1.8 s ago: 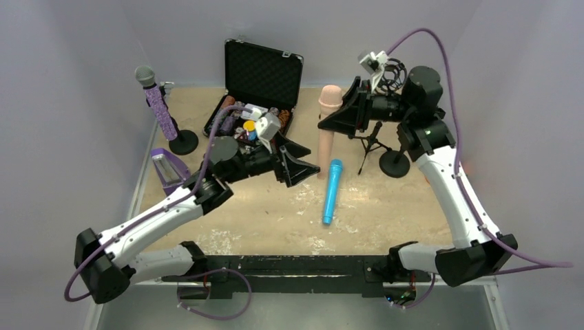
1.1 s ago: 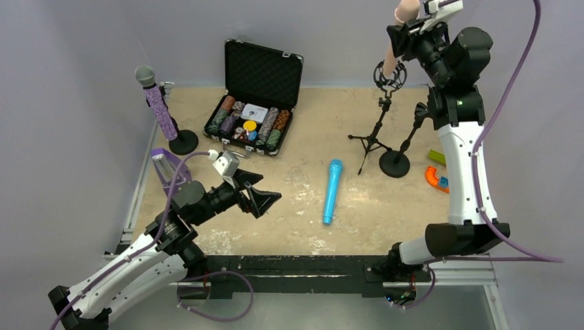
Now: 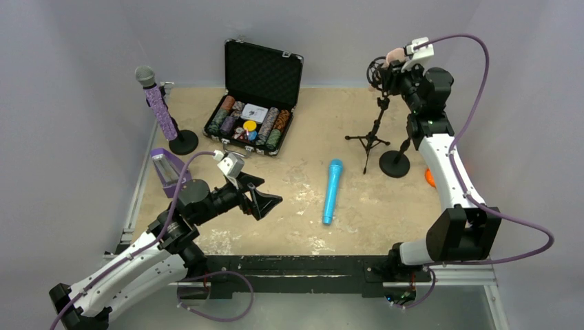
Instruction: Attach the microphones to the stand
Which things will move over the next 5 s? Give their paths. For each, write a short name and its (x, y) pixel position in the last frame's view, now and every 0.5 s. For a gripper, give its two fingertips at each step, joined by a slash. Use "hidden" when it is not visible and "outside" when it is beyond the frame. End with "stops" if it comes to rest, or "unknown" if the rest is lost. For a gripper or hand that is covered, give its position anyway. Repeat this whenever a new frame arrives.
black round-base microphone stand: (403, 144) (403, 144) (403, 144) (403, 144) (403, 144) (404, 144) (405, 145) (379, 155) (328, 163) (283, 177) (281, 185)
robot's left gripper: (264, 180)/(281, 197) (266, 181)/(282, 198) (262, 180)/(278, 198) (260, 184)/(276, 204) (262, 188)/(277, 208) (263, 188)/(278, 209) (265, 189)/(279, 210) (263, 184)/(277, 207) (254, 182)/(270, 205) (245, 185)/(263, 208) (246, 187)/(263, 209)
robot's right gripper: (382, 69)/(393, 66) (382, 68)/(411, 60) (383, 112)/(411, 92) (429, 113)/(457, 85) (429, 126)/(449, 100) (430, 126)/(439, 111) (435, 124)/(439, 117) (409, 133)/(411, 126) (352, 147)/(352, 141) (296, 157)/(295, 152) (292, 171)/(288, 153)

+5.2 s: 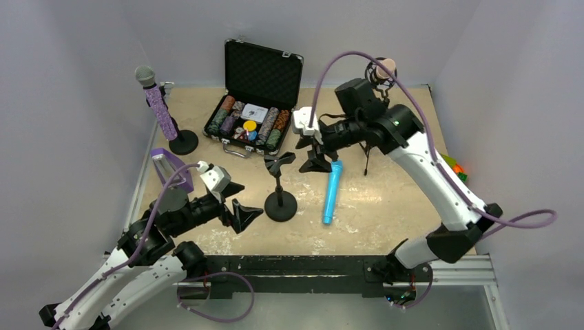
pink microphone: (380, 77) (380, 77) (379, 77) (378, 72) (375, 66) (364, 70) stops
black tripod microphone stand: (372, 117) (372, 117) (373, 115) (375, 105) (374, 100) (370, 102) stops
robot's right gripper: (300, 169)/(297, 147) (319, 180)/(330, 165) (323, 168)/(342, 169) (321, 175)/(339, 178) (324, 179)/(338, 181) (323, 178)/(337, 181) (321, 178)/(338, 180) (323, 156)/(347, 156) (360, 91)/(388, 93) (364, 87)/(386, 88) (361, 82)/(377, 82)

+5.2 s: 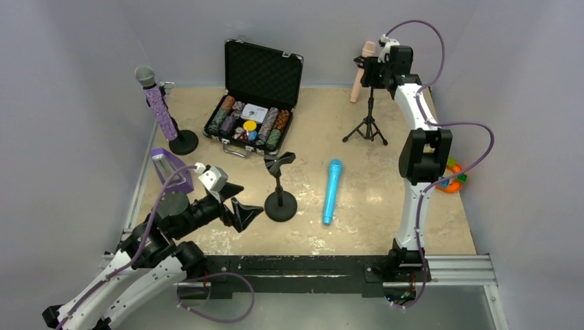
pink microphone: (363, 71) (360, 70) (358, 66) (355, 63) (360, 65) (371, 71) (374, 74) stops
black tripod microphone stand: (370, 102) (367, 102) (366, 102) (365, 102) (368, 105) (373, 109) (375, 112) stops
robot's right gripper: (362, 81)/(375, 81) (372, 77)/(374, 77) (371, 79)/(372, 79) (370, 79)/(371, 79) (374, 86)/(375, 85) (385, 99)/(385, 98) (387, 103)/(388, 103) (386, 107)/(389, 105) (381, 119)/(393, 109) (381, 143)/(395, 127) (340, 179)/(347, 164)

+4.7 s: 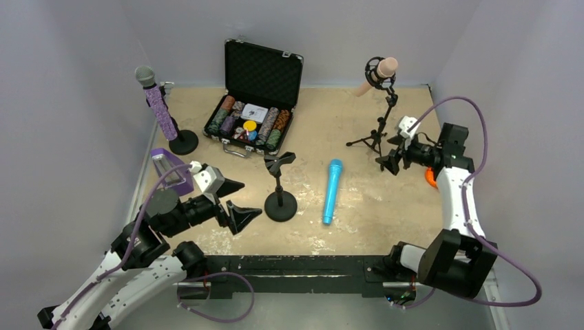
pink microphone: (377, 77) (374, 74) (371, 71) (351, 69) (327, 79) (318, 88) stops
black tripod microphone stand: (376, 114) (377, 111) (379, 108) (365, 99) (351, 102) (349, 107) stops
blue microphone: (332, 191) (332, 191) (332, 191) (332, 191) (332, 191) (332, 191) (331, 191) (332, 185) (334, 142) (319, 114) (310, 123)
robot's left gripper: (245, 185)/(262, 209) (247, 191)/(264, 210) (245, 190)/(263, 208) (246, 190)/(264, 208) (246, 190)/(264, 208) (246, 190)/(264, 208) (246, 190)/(264, 208) (245, 190)/(263, 209) (247, 192)/(263, 212) (249, 174)/(264, 206) (260, 148)/(277, 177)
robot's right gripper: (375, 159)/(385, 141) (333, 167)/(347, 161) (327, 179)/(344, 179) (325, 182)/(341, 181) (324, 179)/(341, 178) (324, 179)/(341, 178) (323, 179)/(340, 178) (325, 178)/(332, 177) (325, 141)/(330, 134) (315, 114)/(312, 100) (307, 126)/(302, 114)

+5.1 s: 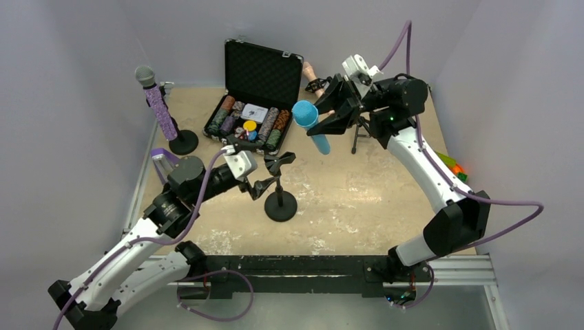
black round-base microphone stand: (280, 189) (280, 186) (274, 182) (273, 181) (273, 181) (269, 178) (280, 171) (287, 168) stops
blue microphone: (310, 126) (302, 132) (296, 140) (297, 144) (303, 155) (310, 163) (315, 159) (321, 154) (322, 148) (325, 146) (327, 147)
robot's left gripper: (263, 146)/(279, 175) (273, 150)/(281, 166) (277, 166)/(277, 166) (257, 167)/(268, 185) (258, 164)/(274, 186) (276, 162)/(278, 165) (279, 158)/(281, 159) (277, 144)/(300, 149) (264, 170)/(283, 191) (272, 135)/(294, 161) (305, 125)/(325, 141)
robot's right gripper: (306, 130)/(301, 118) (298, 136)/(293, 125) (291, 144)/(286, 134) (291, 146)/(285, 136) (300, 160)/(294, 148) (307, 170)/(301, 159) (307, 164)/(302, 152) (317, 154)/(314, 143) (317, 155)/(315, 144) (318, 136)/(321, 127) (318, 144)/(319, 134)

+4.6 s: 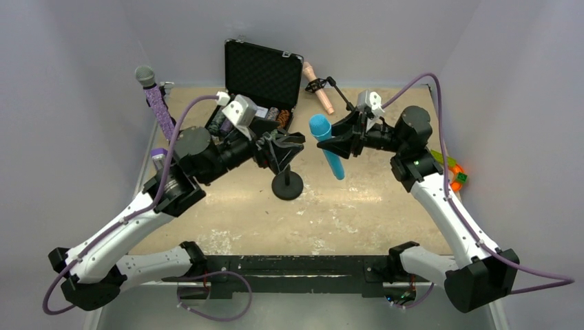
blue microphone: (327, 146) (327, 148) (328, 148) (318, 132) (316, 129) (320, 134) (319, 140) (314, 130) (307, 127) (299, 128) (295, 129)
robot's left gripper: (280, 124)/(303, 145) (311, 125)/(330, 138) (320, 124)/(331, 131) (309, 109)/(321, 118) (279, 113)/(300, 137) (268, 134)/(278, 165) (280, 123)/(283, 152) (283, 125)/(284, 149) (283, 131)/(284, 146) (284, 135)/(284, 144) (281, 136)/(283, 144)
robot's right gripper: (318, 142)/(320, 132) (318, 145)/(319, 135) (319, 147)/(319, 134) (316, 157)/(315, 141) (317, 157)/(316, 147) (321, 161)/(320, 151) (320, 165)/(319, 155) (315, 154)/(313, 145) (309, 154)/(307, 145) (306, 155)/(304, 146) (295, 159)/(293, 151)

